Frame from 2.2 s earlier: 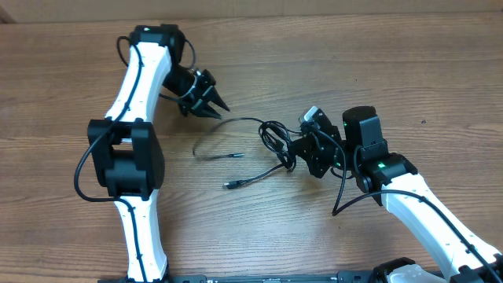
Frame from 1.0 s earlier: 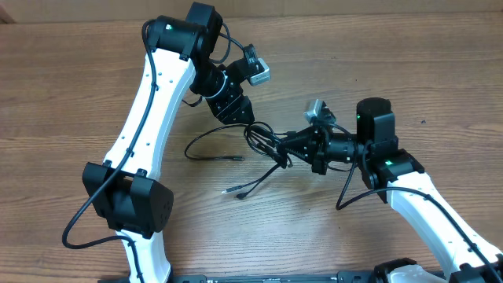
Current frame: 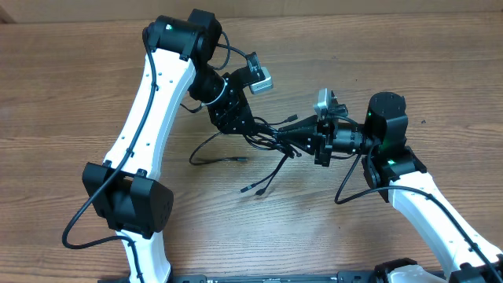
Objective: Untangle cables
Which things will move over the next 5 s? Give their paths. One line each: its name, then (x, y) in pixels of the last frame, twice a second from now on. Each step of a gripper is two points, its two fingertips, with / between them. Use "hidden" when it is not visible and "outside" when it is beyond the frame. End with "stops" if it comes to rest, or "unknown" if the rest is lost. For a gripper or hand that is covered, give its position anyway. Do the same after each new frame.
tangled black cables: (258, 145) (259, 148) (256, 140) (257, 133) (257, 130) (240, 122) (252, 133) (260, 145) (273, 156) (292, 159) (292, 159)
robot's left gripper: (249, 116)/(256, 133) (254, 124)/(254, 124) (246, 109)/(247, 109) (239, 108)/(239, 109) (239, 108)/(239, 108) (255, 115)/(255, 115) (257, 124)/(257, 124) (264, 123)/(265, 123) (262, 123)/(263, 123) (256, 120)/(258, 123) (253, 111)/(264, 130)
robot's right gripper: (280, 132)/(280, 132) (281, 131)/(281, 131) (281, 128)/(281, 128) (283, 115)/(283, 115) (295, 108)/(295, 108) (291, 128)/(297, 117) (288, 144)/(301, 118) (284, 135)/(284, 135) (281, 139)/(281, 139) (290, 121)/(290, 121) (293, 144)/(309, 125)

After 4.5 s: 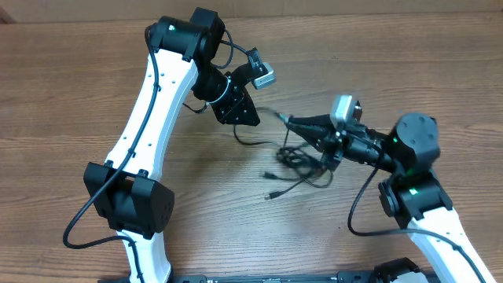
tangled black cables: (292, 159) (292, 159) (293, 159) (294, 158) (295, 156) (291, 149) (277, 139) (277, 138) (277, 138) (282, 132) (302, 117)
robot's left gripper: (256, 120)/(258, 123) (253, 111)/(264, 130) (236, 100)/(253, 129) (224, 98)/(242, 128) (223, 98)/(241, 128) (223, 98)/(241, 128) (223, 97)/(241, 128) (223, 98)/(241, 128) (230, 75)/(248, 108) (245, 95)/(268, 115) (262, 93)/(276, 107)
robot's right gripper: (290, 121)/(290, 121) (293, 144)/(309, 125) (301, 160)/(331, 143) (300, 173)/(328, 154) (305, 182)/(326, 164) (302, 167)/(303, 167) (294, 151)/(294, 151) (295, 149)/(295, 148) (295, 149)/(295, 149) (297, 141)/(297, 141) (324, 125)/(324, 125)

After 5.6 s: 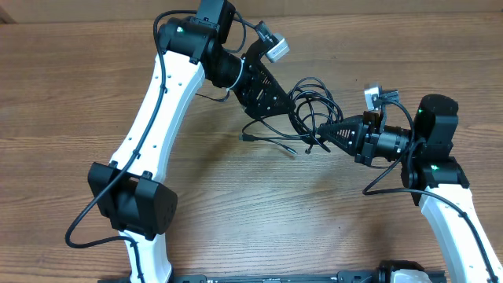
tangled black cables: (306, 118) (303, 121) (295, 125) (285, 128) (275, 131) (275, 130) (277, 126) (269, 119) (266, 116) (238, 111) (232, 112)
robot's left gripper: (278, 87)/(294, 108) (296, 102)/(297, 102) (274, 102)/(274, 102) (272, 112)/(273, 113) (277, 115)/(277, 115) (283, 114)/(284, 114) (267, 106)/(268, 106) (248, 103)/(248, 103) (238, 102)/(238, 102) (222, 97)/(222, 97) (218, 96)/(219, 96)
robot's right gripper: (321, 129)/(321, 129) (320, 130)/(320, 130) (319, 136)/(321, 124) (311, 133)/(318, 121) (299, 140)/(306, 134) (303, 140)/(305, 138) (298, 135)/(299, 134) (297, 131)/(297, 131) (307, 124)/(307, 124) (318, 136)/(326, 137) (308, 142)/(325, 136)

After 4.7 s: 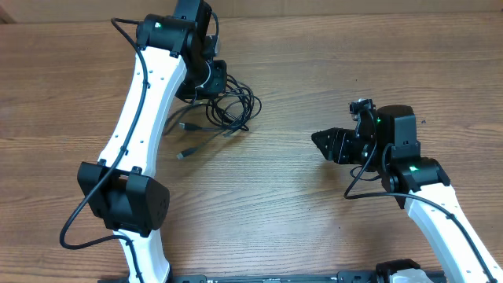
tangled black cables: (226, 109) (236, 114) (260, 120) (270, 127) (276, 132) (278, 132) (278, 134) (280, 133) (268, 128) (248, 128) (264, 131)
robot's left gripper: (215, 96)/(215, 96) (229, 99)/(229, 99) (256, 107)/(257, 107) (262, 111)/(262, 111) (275, 120)/(275, 120) (273, 123)/(274, 123) (273, 126)/(273, 126) (273, 125)/(273, 125) (257, 117)/(258, 117) (237, 111)/(238, 111) (260, 117)/(261, 118)
robot's right gripper: (315, 137)/(332, 138) (301, 150)/(316, 136) (283, 168)/(295, 143) (283, 163)/(296, 139) (293, 151)/(311, 130) (297, 137)/(318, 117) (305, 125)/(307, 123) (306, 124)/(306, 124) (321, 122)/(321, 122) (333, 120)/(335, 121) (303, 138)/(325, 124)

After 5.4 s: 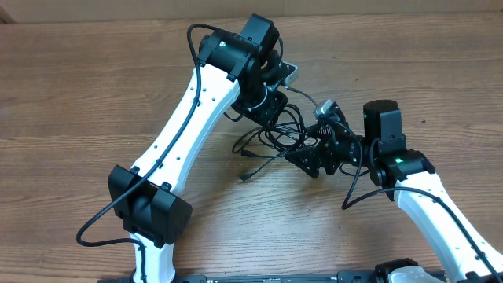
tangled black cables: (277, 134) (275, 136) (273, 137) (273, 132) (266, 128) (242, 129) (241, 129) (241, 129) (245, 129) (262, 130) (268, 129)
robot's left gripper: (273, 121)/(273, 121) (274, 120)/(274, 120) (259, 114)/(260, 114) (239, 108)/(240, 108) (237, 112)/(237, 112) (230, 111)/(231, 110) (231, 111)/(231, 111) (232, 110)/(232, 110) (233, 110)/(233, 110) (256, 111)/(256, 111) (259, 109)/(259, 110)
robot's right gripper: (288, 155)/(305, 131) (296, 151)/(299, 146) (289, 148)/(290, 148) (308, 139)/(308, 139) (328, 122)/(328, 122) (334, 130)/(334, 130) (329, 133)/(339, 134) (327, 133)/(341, 134) (326, 136)/(341, 137) (316, 143)/(331, 138) (287, 151)/(307, 137)

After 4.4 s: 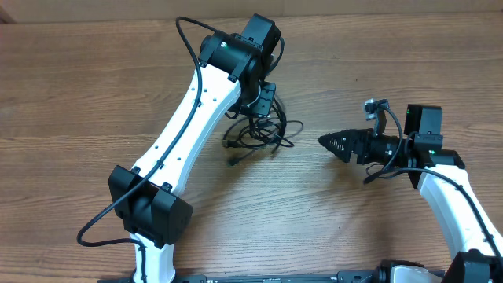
tangled black cables: (261, 130) (267, 129) (273, 131) (275, 137) (266, 140) (258, 134) (244, 127) (229, 120) (266, 126) (277, 130) (274, 130)
robot's left gripper: (253, 110)/(253, 110) (259, 110)/(259, 110) (273, 115)/(273, 115) (274, 114)/(275, 115) (235, 104)/(235, 104) (225, 103)/(226, 103) (212, 99)/(213, 99) (218, 99)/(219, 99) (256, 105)/(256, 105) (270, 109)/(271, 109) (267, 108)/(267, 108)
robot's right gripper: (321, 140)/(336, 138) (289, 151)/(308, 138) (293, 143)/(308, 132) (296, 152)/(296, 152) (290, 149)/(290, 149) (303, 139)/(303, 139) (312, 140)/(314, 140) (300, 146)/(318, 140) (280, 159)/(294, 145) (284, 158)/(296, 148) (295, 154)/(308, 148)

